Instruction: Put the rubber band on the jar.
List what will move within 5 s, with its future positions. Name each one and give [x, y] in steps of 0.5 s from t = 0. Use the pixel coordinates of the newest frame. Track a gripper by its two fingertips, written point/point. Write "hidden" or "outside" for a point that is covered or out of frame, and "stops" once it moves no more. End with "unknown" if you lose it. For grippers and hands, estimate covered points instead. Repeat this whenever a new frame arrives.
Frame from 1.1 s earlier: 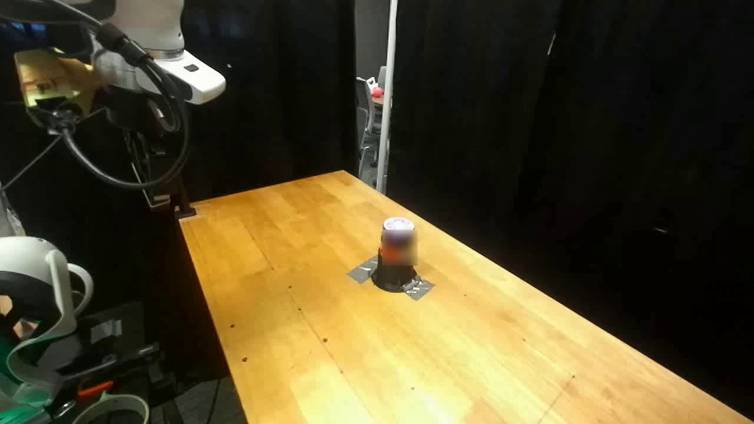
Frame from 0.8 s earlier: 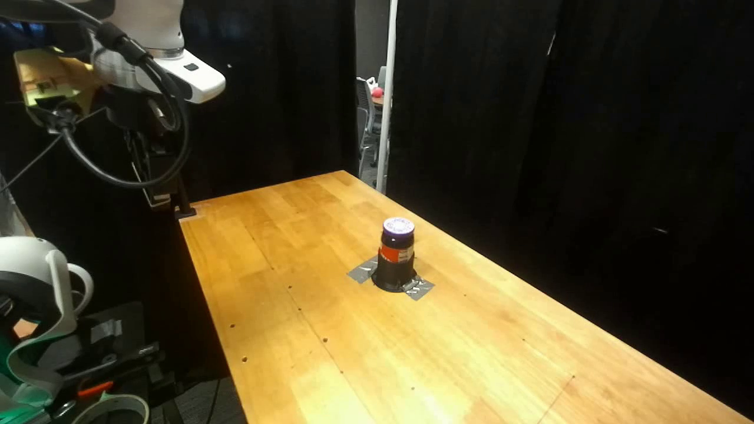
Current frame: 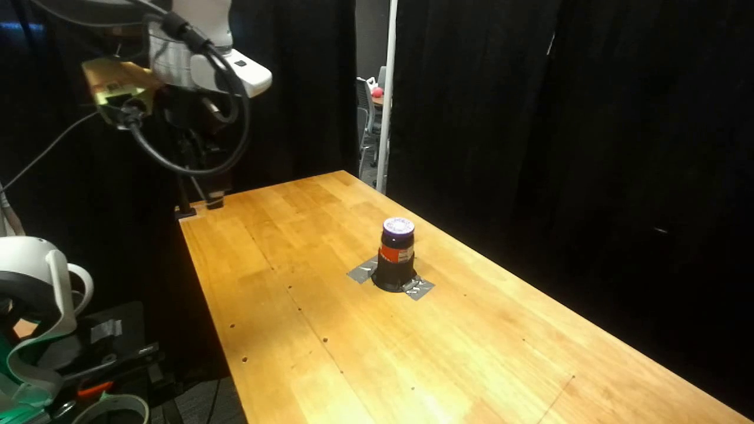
thin rubber band: [204, 186] [290, 187] [343, 201] [397, 215] [408, 225] [401, 235] [389, 241] [380, 245] [385, 248] [388, 242] [397, 244]
gripper: [214, 205]/[196, 176] [331, 199]/[307, 179] [384, 205]/[358, 188] [414, 227]/[387, 210] [423, 239]/[396, 222] [415, 250]/[389, 231] [406, 251]/[381, 229] [386, 264]/[364, 238] [380, 262]/[367, 244] [368, 254]/[367, 252] [372, 227]/[372, 227]

